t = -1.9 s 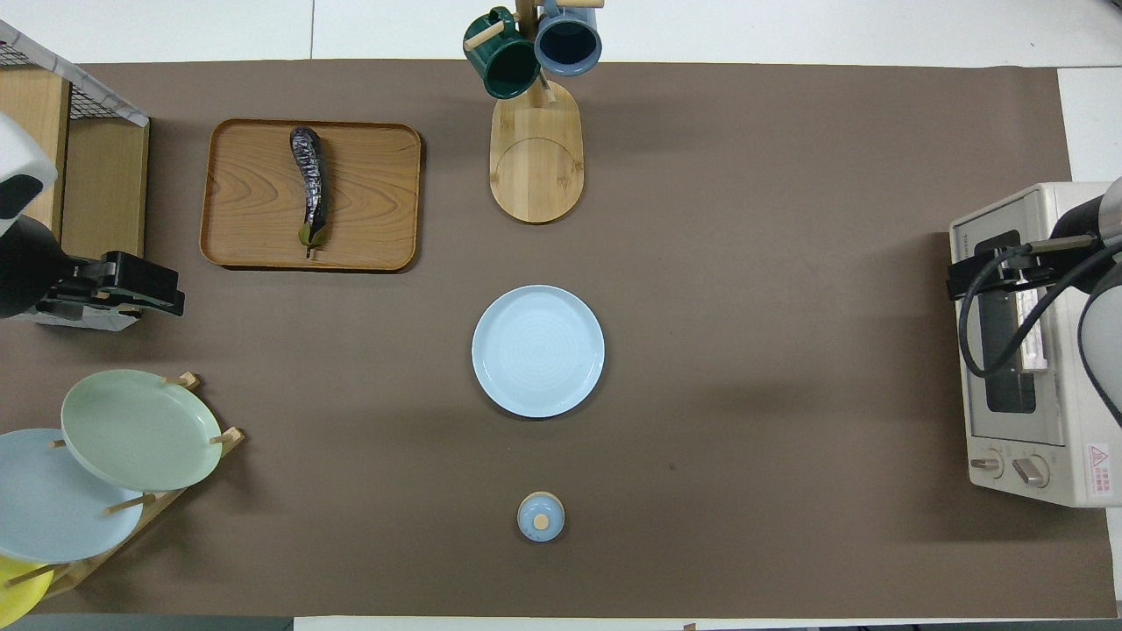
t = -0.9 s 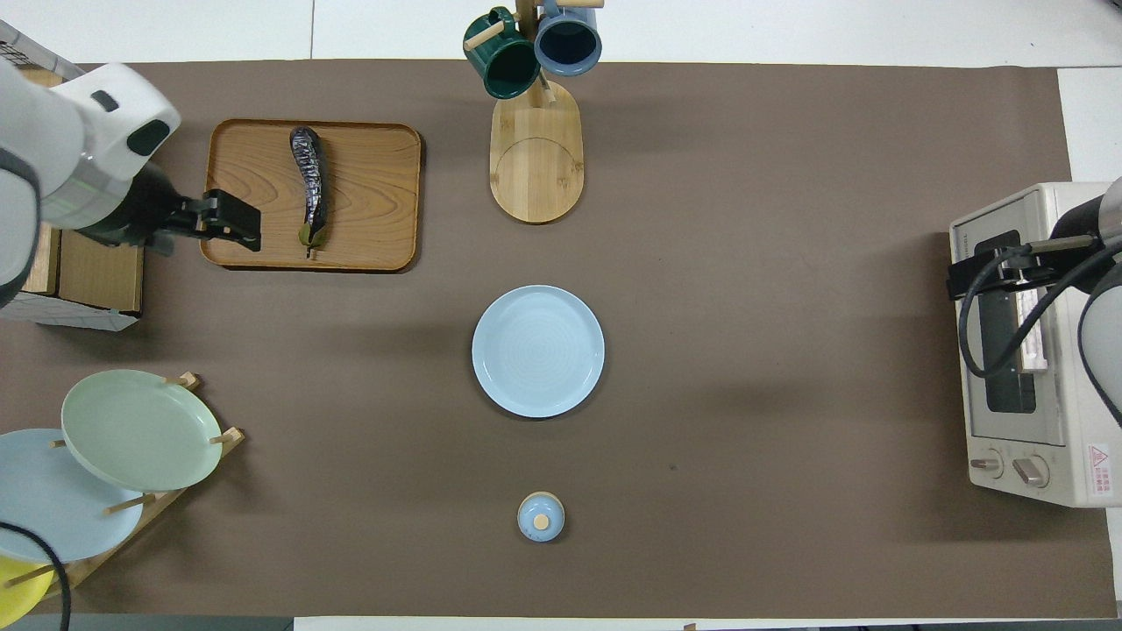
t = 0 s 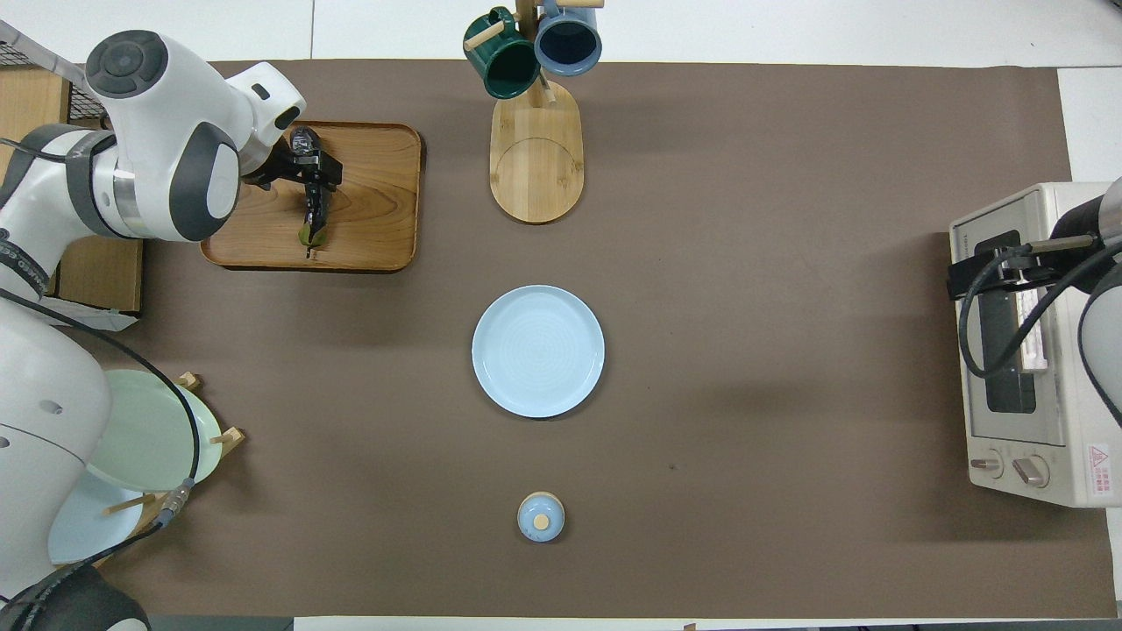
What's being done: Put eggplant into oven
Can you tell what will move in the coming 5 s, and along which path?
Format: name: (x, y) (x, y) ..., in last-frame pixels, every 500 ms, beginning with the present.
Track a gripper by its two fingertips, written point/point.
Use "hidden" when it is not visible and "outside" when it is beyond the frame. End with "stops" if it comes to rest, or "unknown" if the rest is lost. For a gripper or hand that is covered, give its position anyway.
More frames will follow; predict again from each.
dark purple eggplant: (310, 188) (310, 188) (307, 186) (303, 178) (334, 193) (453, 261) (485, 306) (517, 351) (536, 372) stops
robot's left gripper: (328, 181)/(268, 181) (336, 193)/(281, 192) (319, 192)/(302, 192) (313, 183)/(295, 183) (346, 199)/(326, 199) (471, 269)/(451, 269) (545, 370)/(526, 370) (547, 378)/(529, 378) (551, 374)/(528, 374) (549, 353)/(485, 355) (417, 272)/(344, 278)
robot's right gripper: (1048, 280)/(956, 289) (1048, 280)/(956, 289) (1048, 280)/(956, 289) (1048, 280)/(956, 289) (1037, 281)/(945, 291) (1068, 282)/(974, 289) (1079, 281)/(984, 287) (1098, 276)/(999, 282) stops

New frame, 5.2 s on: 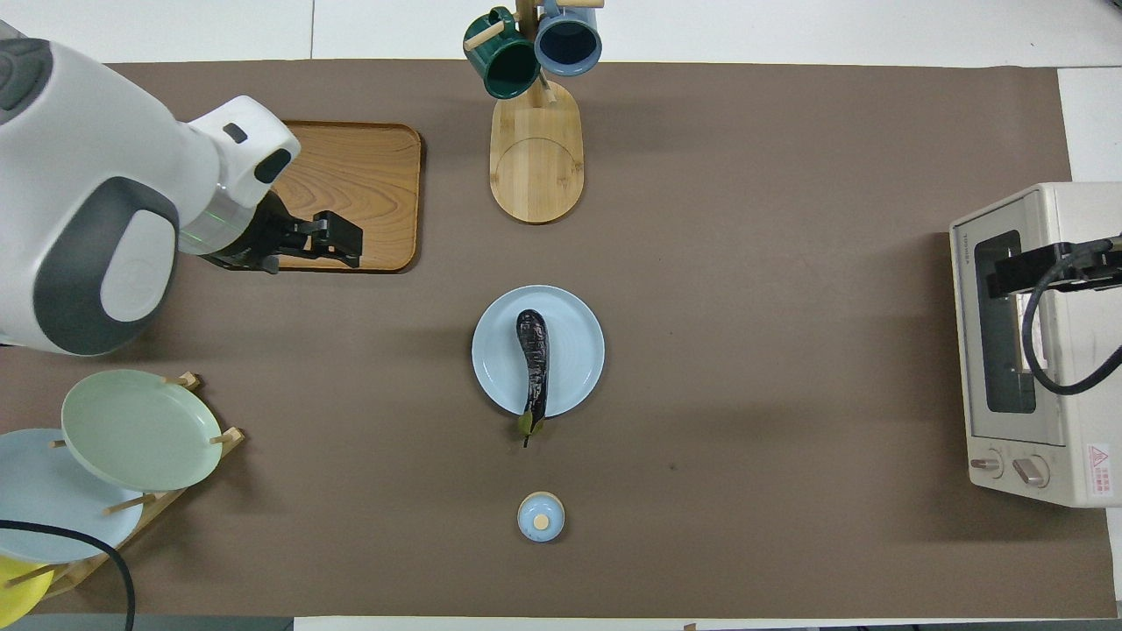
toaster oven door with glass window: (1006, 321) (1006, 321) (1006, 321) (1006, 321) (1006, 321) (1006, 321) (1000, 321) (973, 321) (929, 325) (911, 328) (908, 330)
robot's left gripper: (354, 255)/(280, 262) (239, 259)/(155, 264) (192, 292)/(99, 297) (168, 313)/(72, 319) (161, 315)/(62, 320) (157, 309)/(59, 316) (147, 303)/(47, 310) (127, 302)/(28, 309) stops
robot's right gripper: (1096, 278)/(997, 285) (1096, 278)/(997, 286) (1085, 289)/(993, 296) (1061, 322)/(1046, 323) (1045, 330)/(1044, 330) (1043, 330)/(1043, 331) (1030, 330)/(1029, 330) (950, 324)/(949, 324) (865, 306)/(864, 306) (840, 306)/(839, 306) (750, 300)/(747, 300)

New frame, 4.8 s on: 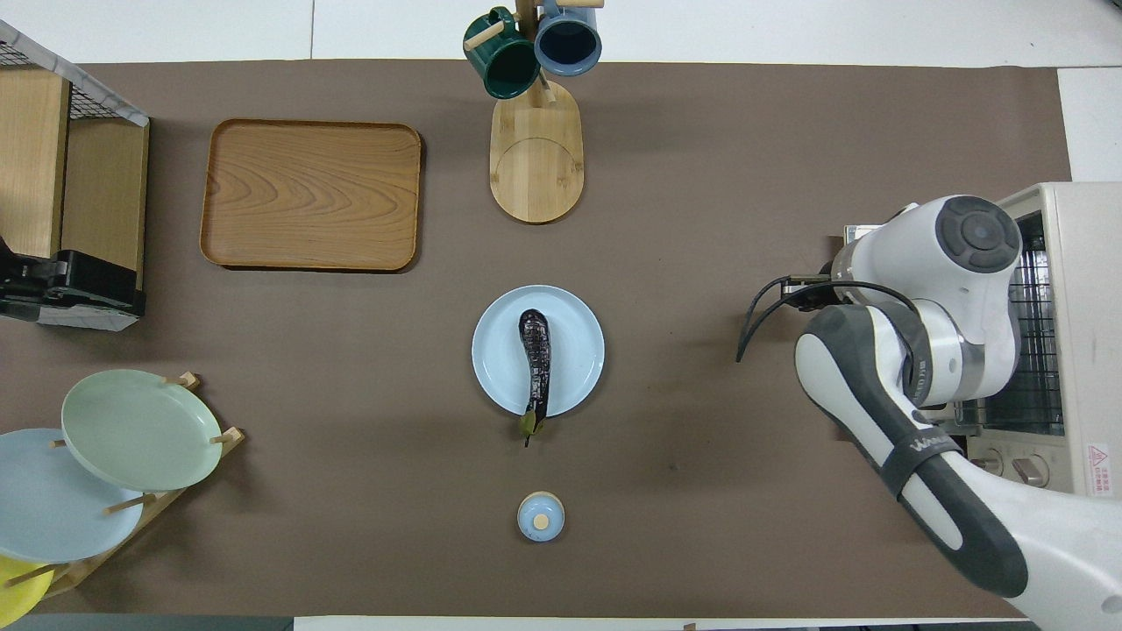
dark purple eggplant: (536, 370) hidden hidden (536, 370) (536, 370) (536, 370) (544, 375) (591, 360) (756, 301) hidden hidden
light blue plate: (538, 351) (538, 351) (538, 351) (538, 351) (538, 351) (540, 351) (548, 358) (588, 347) (747, 295) hidden hidden
robot's right gripper: (793, 305)/(792, 305) (601, 320)/(586, 320) (493, 324)/(474, 325) (491, 351)/(455, 355) (498, 361)/(470, 365) (497, 369)/(476, 371) (488, 371)/(483, 372) (519, 363)/(518, 364) (676, 299)/(674, 299) (819, 316)/(818, 316) (923, 321)/(921, 321)

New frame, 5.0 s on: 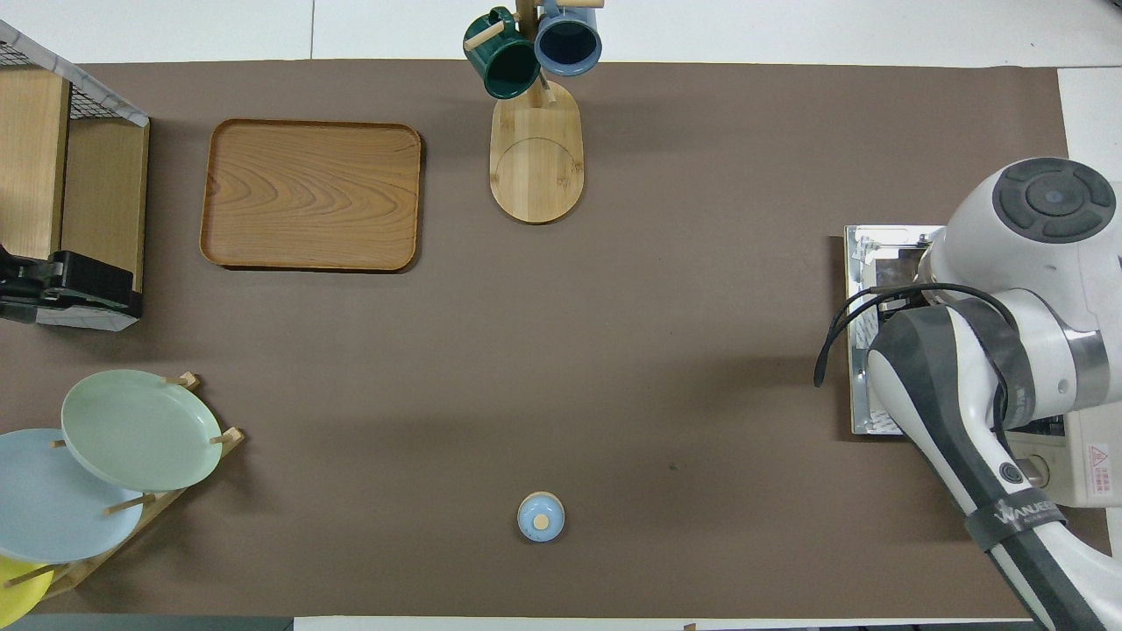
light blue plate: hidden (1014, 326) (996, 323) (996, 324) hidden (1006, 328) (1006, 328) (1006, 328) hidden (1045, 326) (1045, 326)
toaster oven door with glass window: (908, 330) (908, 330) (908, 330) (908, 330) (908, 330) (908, 330) (908, 330) (913, 328) (941, 325) (993, 322) (1006, 321)
robot's right gripper: (923, 322)/(921, 322) (955, 334)/(953, 334) (950, 333)/(935, 335) (908, 313)/(891, 316) (832, 325)/(832, 325) (838, 330)/(837, 330) (836, 335)/(836, 335) (850, 331)/(850, 331) (951, 311)/(951, 312) (1044, 296)/(1043, 296) (1080, 282)/(1048, 287)

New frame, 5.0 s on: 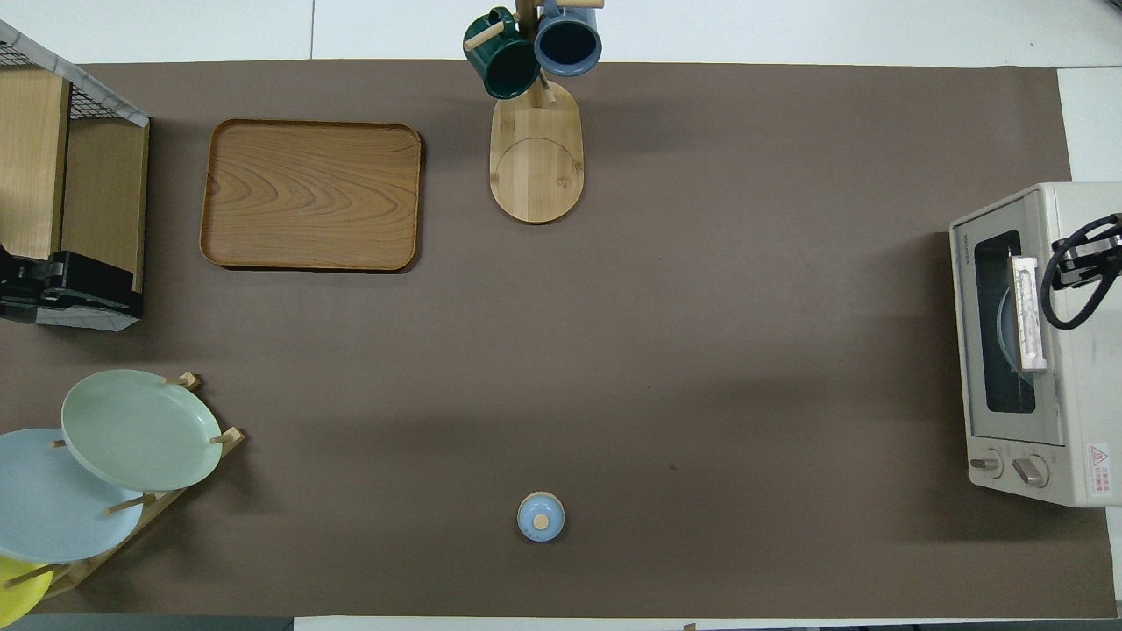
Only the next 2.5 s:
robot's right gripper: (1082, 282)/(1045, 288) (1107, 286)/(1009, 300) (1112, 285)/(1014, 296) (1111, 290)/(1013, 294) (1120, 294)/(1023, 297) (1120, 294)/(1023, 297)

